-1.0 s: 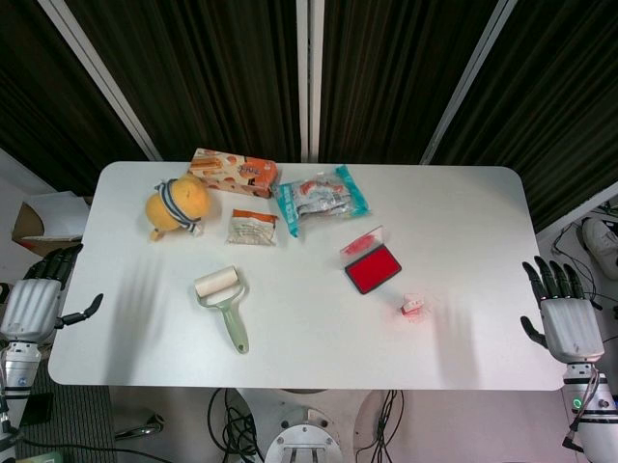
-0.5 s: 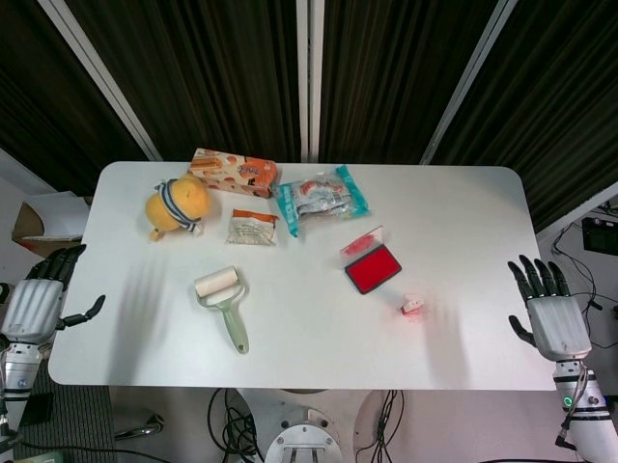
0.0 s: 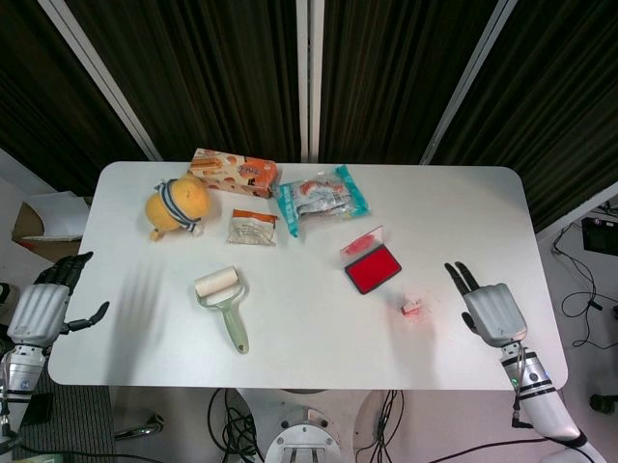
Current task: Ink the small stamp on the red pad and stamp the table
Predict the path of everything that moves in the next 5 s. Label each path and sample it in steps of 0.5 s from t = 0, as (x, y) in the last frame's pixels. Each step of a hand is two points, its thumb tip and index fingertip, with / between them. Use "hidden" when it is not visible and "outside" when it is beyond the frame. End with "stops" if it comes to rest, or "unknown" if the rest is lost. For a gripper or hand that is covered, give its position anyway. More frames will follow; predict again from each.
small white stamp: (411, 307) (411, 307) (411, 307) (411, 307) (411, 303) (387, 276) hidden hidden (374, 267) (408, 299) (414, 309)
right robot hand: (464, 314)/(446, 264) (427, 314)/(412, 281) (417, 314)/(405, 289) (412, 311)/(402, 291) (410, 308)/(403, 290) (387, 282)/(377, 262) (371, 275)/(360, 256) (367, 273)/(357, 254) (372, 272)/(362, 251) (407, 304)/(397, 285) (414, 314)/(405, 294)

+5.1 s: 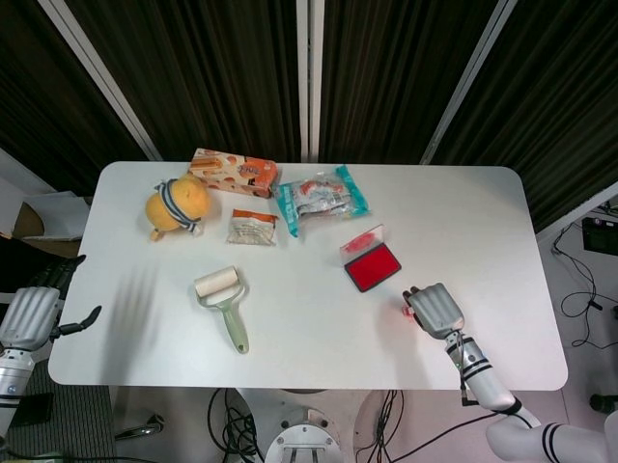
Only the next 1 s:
right robot hand: (414, 314)/(405, 295) (414, 314)/(405, 294) (438, 319)/(415, 278)

